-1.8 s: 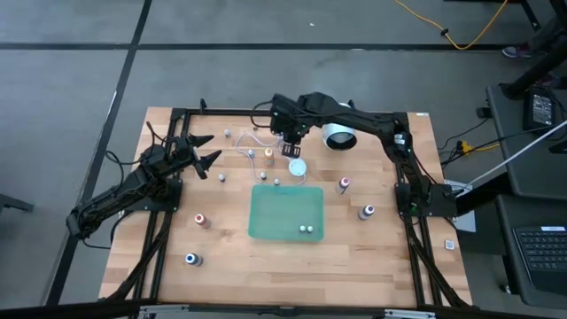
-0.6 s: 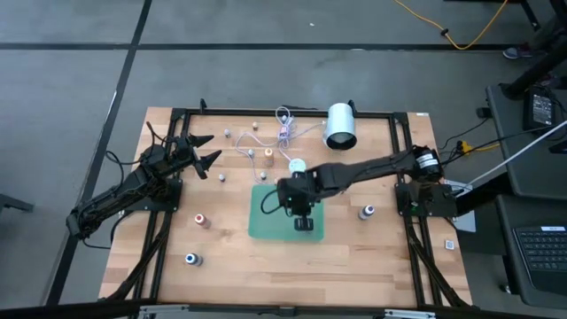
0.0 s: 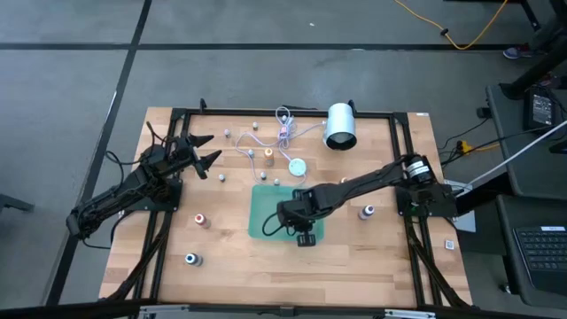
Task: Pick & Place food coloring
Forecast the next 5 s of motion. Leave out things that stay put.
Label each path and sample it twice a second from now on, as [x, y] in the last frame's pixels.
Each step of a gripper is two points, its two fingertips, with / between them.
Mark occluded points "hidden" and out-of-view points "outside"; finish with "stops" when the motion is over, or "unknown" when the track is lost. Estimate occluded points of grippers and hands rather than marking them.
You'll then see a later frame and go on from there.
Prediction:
robot's right gripper: [296, 226]/[296, 222] [296, 228]/[295, 225] [297, 232]/[296, 225] [290, 226]/[288, 218] [281, 210]/[279, 192] [279, 174]/[279, 156] [277, 169]/[279, 154] [281, 179]/[281, 164] [283, 184]/[281, 170] [280, 185]/[277, 171] [277, 186]/[274, 172]

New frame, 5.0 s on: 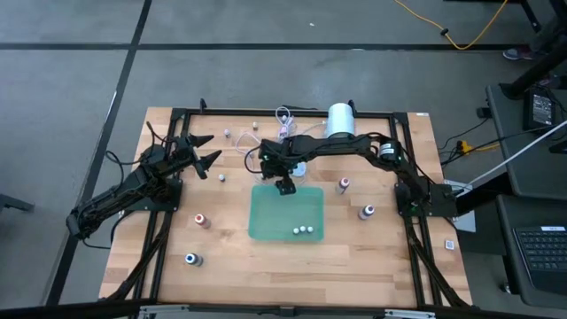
robot's right gripper: [277, 186]/[274, 172] [278, 186]/[275, 174] [278, 183]/[277, 178] [277, 181]/[277, 178] [279, 168]/[278, 165] [277, 186]/[277, 183] [285, 219]/[284, 216] [289, 227]/[288, 224] [292, 229]/[290, 226] [294, 231]/[291, 224] [286, 219]/[284, 211]

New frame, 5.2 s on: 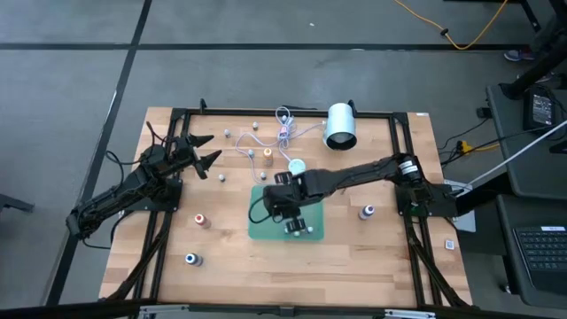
robot's right gripper: [282, 209]/[280, 201] [264, 191]/[262, 176] [257, 178]/[257, 164] [258, 177]/[259, 164] [260, 180]/[261, 168] [262, 180]/[263, 170] [263, 176]/[263, 173] [264, 172]/[264, 168] [270, 208]/[269, 203] [278, 227]/[277, 222] [280, 228]/[279, 224]

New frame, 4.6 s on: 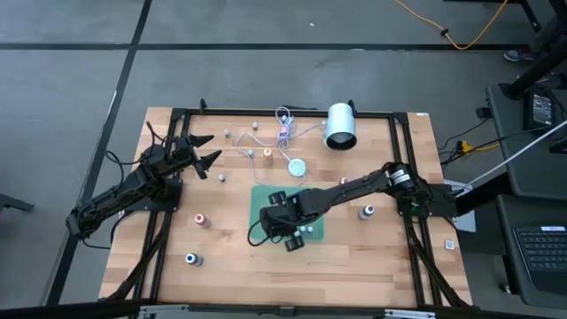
robot's right gripper: [278, 227]/[277, 223] [280, 229]/[279, 225] [281, 231]/[279, 226] [281, 228]/[279, 223] [280, 217]/[279, 209] [294, 194]/[299, 178] [323, 177]/[334, 164] [338, 180]/[351, 171] [337, 185]/[350, 176] [340, 184]/[346, 180] [339, 179]/[344, 174]

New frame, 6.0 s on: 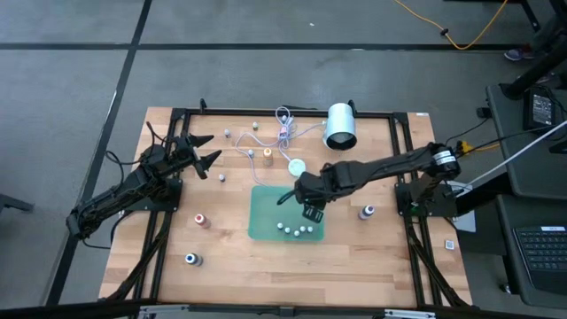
robot's right gripper: [313, 199]/[316, 192] [312, 197]/[315, 191] [311, 198]/[317, 188] [310, 197]/[317, 182] [341, 199]/[351, 183] [359, 206]/[372, 192] [359, 216]/[372, 204] [362, 216]/[369, 210] [360, 213]/[365, 208] [345, 207]/[348, 200] [311, 209]/[314, 202]

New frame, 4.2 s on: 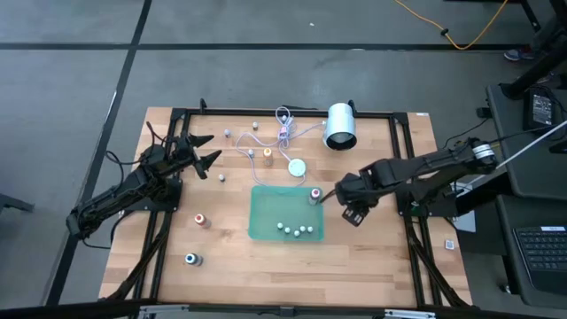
robot's right gripper: [358, 210]/[362, 204] [331, 207]/[334, 200] [304, 205]/[307, 197] [299, 196]/[302, 189] [302, 196]/[304, 189] [301, 197]/[305, 188] [297, 191]/[301, 181] [279, 184]/[283, 170] [290, 139]/[300, 116] [321, 98]/[340, 80] [355, 98]/[376, 87]

